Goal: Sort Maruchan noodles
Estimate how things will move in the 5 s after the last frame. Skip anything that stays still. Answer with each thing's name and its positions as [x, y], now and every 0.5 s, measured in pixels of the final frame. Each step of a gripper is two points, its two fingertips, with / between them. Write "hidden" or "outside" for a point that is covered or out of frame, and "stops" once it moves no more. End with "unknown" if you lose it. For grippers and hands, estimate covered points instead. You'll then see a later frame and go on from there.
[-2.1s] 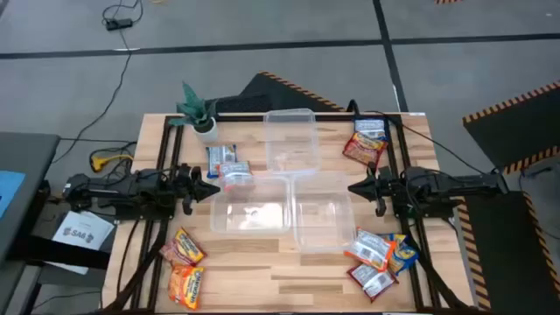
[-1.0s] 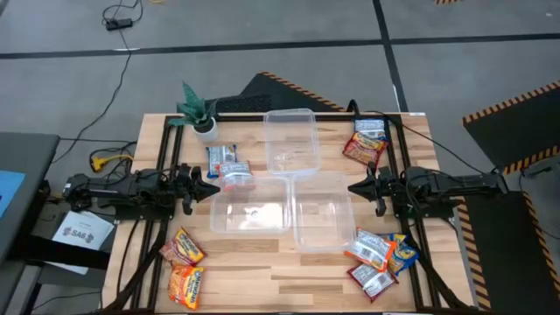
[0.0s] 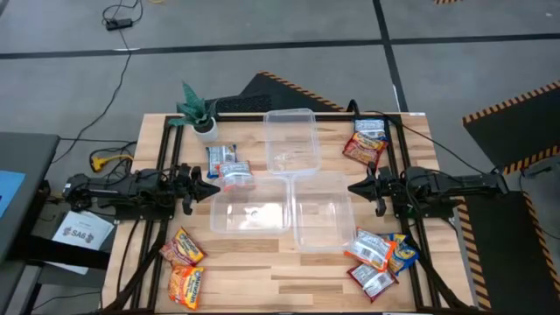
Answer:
red noodle packet with yellow logo: [365, 150] [365, 150] [365, 150] [364, 150] [363, 151] [362, 152] [365, 152] [336, 148] [298, 144] [288, 152] [288, 152]
robot's right gripper: [348, 190]/[348, 188] [348, 190]/[348, 188] [385, 129]/[384, 129] [361, 141]/[361, 141] [359, 143]/[372, 144] [354, 143]/[370, 144] [361, 148]/[362, 148] [341, 112]/[341, 112] [288, 134]/[289, 134] [293, 137]/[299, 134] [375, 211]/[384, 205]

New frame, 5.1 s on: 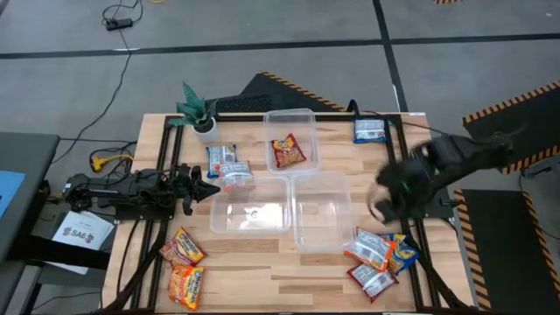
red noodle packet with white label: [373, 279] [373, 280] [374, 280] [346, 235] [319, 190] [295, 153] [289, 152] [294, 160] stops
robot's left gripper: [220, 190]/[220, 190] [220, 190]/[220, 190] [220, 190]/[220, 190] [220, 190]/[220, 190] [220, 190]/[220, 190] [220, 189]/[220, 189] [213, 179]/[213, 179] [197, 197]/[188, 203] [172, 239]/[167, 250] [181, 239]/[177, 249] [185, 233]/[181, 243]
robot's right gripper: [387, 227]/[398, 221] [388, 281]/[400, 275] [377, 286]/[388, 280] [386, 294]/[386, 294] [362, 275]/[362, 275] [301, 148]/[301, 148] [293, 141]/[299, 140] [304, 137]/[310, 135] [308, 146]/[314, 143] stops

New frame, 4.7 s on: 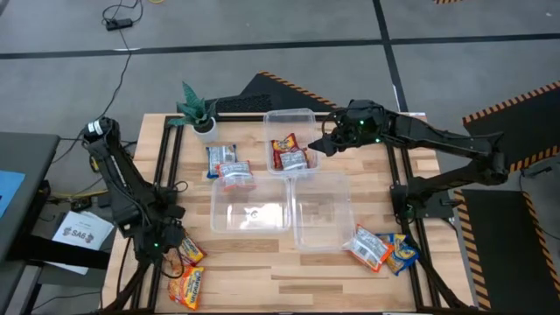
red noodle packet with yellow logo: [183, 249] [185, 253] [186, 248] [179, 243] [184, 218] [191, 188] [215, 180] [260, 163] [283, 150] stops
robot's left gripper: [183, 236]/[179, 246] [186, 234]/[183, 242] [186, 238]/[186, 238] [174, 232]/[174, 232] [160, 226]/[160, 226] [177, 173]/[177, 173] [195, 171]/[195, 171] [252, 153]/[252, 153] [285, 126]/[285, 126] [291, 130]/[292, 133] [274, 118]/[278, 128]
robot's right gripper: [308, 147]/[315, 144] [308, 145]/[315, 142] [308, 145]/[315, 142] [308, 144]/[316, 141] [308, 143]/[316, 141] [302, 130]/[307, 129] [302, 118]/[305, 117] [305, 118]/[307, 116] [332, 97]/[331, 93] stops

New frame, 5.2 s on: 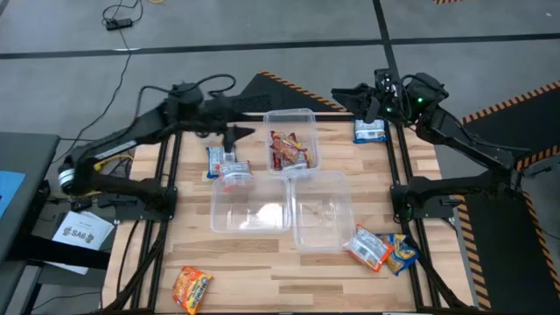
blue noodle packet with white label: [221, 161] [221, 161] [221, 161] [221, 161] [221, 161] [226, 151] [231, 142] [236, 132] [241, 198] [246, 213] [250, 215]
orange noodle packet with white label: [236, 176] [236, 176] [236, 176] [238, 176] [239, 177] [242, 176] [246, 174] [249, 173] stops
robot's left gripper: [251, 118]/[254, 129] [235, 132]/[240, 143] [205, 155]/[215, 157] [208, 162]/[218, 160] [210, 163]/[218, 163] [214, 154]/[214, 154] [206, 133]/[206, 133] [224, 131]/[224, 131] [236, 205]/[236, 205] [239, 198]/[240, 198] [247, 204]/[247, 205]
robot's right gripper: [332, 96]/[331, 91] [332, 97]/[331, 93] [330, 102]/[330, 98] [329, 102]/[330, 99] [329, 102]/[330, 99] [329, 103]/[330, 99] stops

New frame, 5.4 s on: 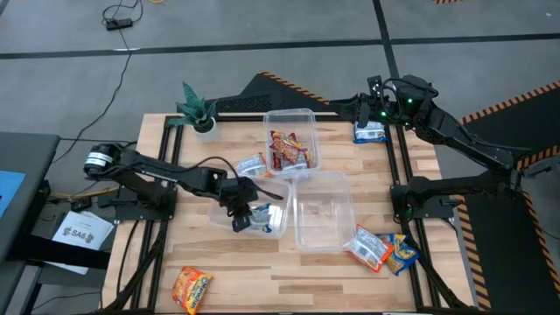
blue noodle packet with white label: [370, 130] [370, 130] [370, 130] [370, 130] [370, 130] [370, 130] [366, 130] [348, 126] [330, 122] [273, 184] [266, 206]
robot's left gripper: [251, 213]/[251, 214] [253, 206]/[255, 212] [252, 188]/[253, 197] [212, 142]/[211, 153] [202, 138]/[201, 147] [204, 136]/[204, 144] stops
robot's right gripper: [328, 106]/[329, 103] [328, 106]/[329, 103] [328, 106]/[329, 103] [327, 120]/[329, 118] [357, 130]/[370, 130] [356, 134]/[369, 132] [357, 137]/[365, 134] [366, 127]/[366, 127] [332, 128]/[332, 128] [274, 194]/[274, 194] [270, 203]/[270, 202]

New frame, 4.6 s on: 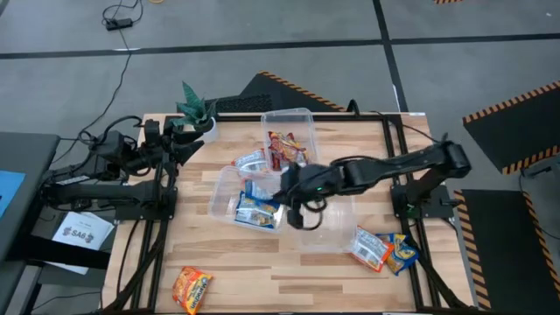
blue noodle packet with white label: [262, 197] [267, 208] [270, 212] stops
blue noodle packet with yellow logo: [396, 253] [396, 253] [396, 253] [396, 253] [396, 253] [396, 253] [396, 253] [396, 254] [396, 255] [402, 266] [354, 236]
orange noodle packet with white label: [368, 248] [368, 248] [368, 248] [368, 248] [368, 248] [368, 248] [368, 248] [368, 248] [367, 249] [364, 265] [364, 268]
robot's left gripper: [203, 133]/[204, 141] [203, 133]/[204, 141] [203, 133]/[204, 141] [208, 147]/[207, 156] [209, 148]/[209, 156] [210, 145]/[211, 153] stops
robot's right gripper: [270, 200]/[270, 200] [270, 205]/[270, 203] [278, 196]/[281, 179] [307, 180]/[313, 164] [336, 190]/[341, 174] [389, 225]/[399, 214] [403, 247]/[418, 238] [395, 254]/[409, 245] [400, 253]/[402, 250] [418, 269]/[418, 269] [341, 221]/[341, 221]

